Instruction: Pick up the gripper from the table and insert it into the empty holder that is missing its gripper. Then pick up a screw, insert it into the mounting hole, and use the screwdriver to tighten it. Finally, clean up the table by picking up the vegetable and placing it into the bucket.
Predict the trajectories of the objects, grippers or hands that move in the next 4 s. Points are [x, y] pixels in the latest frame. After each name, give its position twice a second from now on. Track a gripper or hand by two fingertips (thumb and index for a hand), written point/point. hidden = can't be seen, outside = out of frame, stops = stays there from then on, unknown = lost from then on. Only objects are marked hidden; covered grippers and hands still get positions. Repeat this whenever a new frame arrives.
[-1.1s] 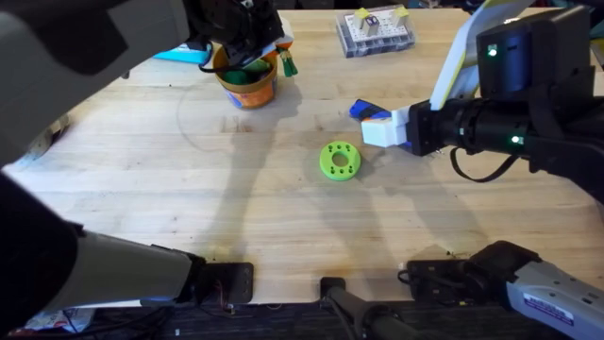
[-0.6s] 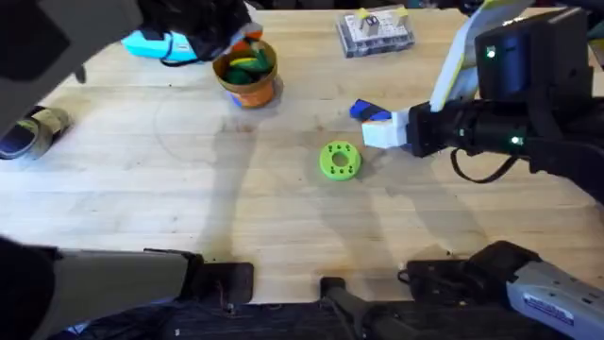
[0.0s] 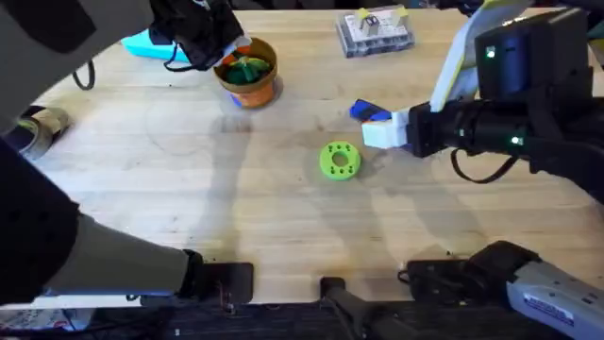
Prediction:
blue electric screwdriver: [394, 127] [394, 127] [394, 127] [394, 127] [394, 127] [394, 127] [388, 150] [379, 218] hidden
left gripper: [235, 59]/[247, 51] [220, 68]/[259, 39] [190, 68]/[243, 55] [177, 74]/[231, 66] [177, 74]/[231, 66] [175, 78]/[229, 76] [172, 87]/[227, 90] [170, 94]/[226, 94] [165, 96]/[222, 97]
right gripper: [364, 123]/[370, 120] [367, 134]/[377, 129] [392, 115]/[432, 103] [398, 108]/[449, 94] [398, 108]/[449, 94] [404, 106]/[455, 92] [415, 107]/[462, 95] [425, 107]/[472, 98] [432, 109]/[478, 99]
human hand: outside outside outside outside outside [403, 140]/[418, 129] [391, 138]/[407, 140] [366, 210]/[392, 207] outside

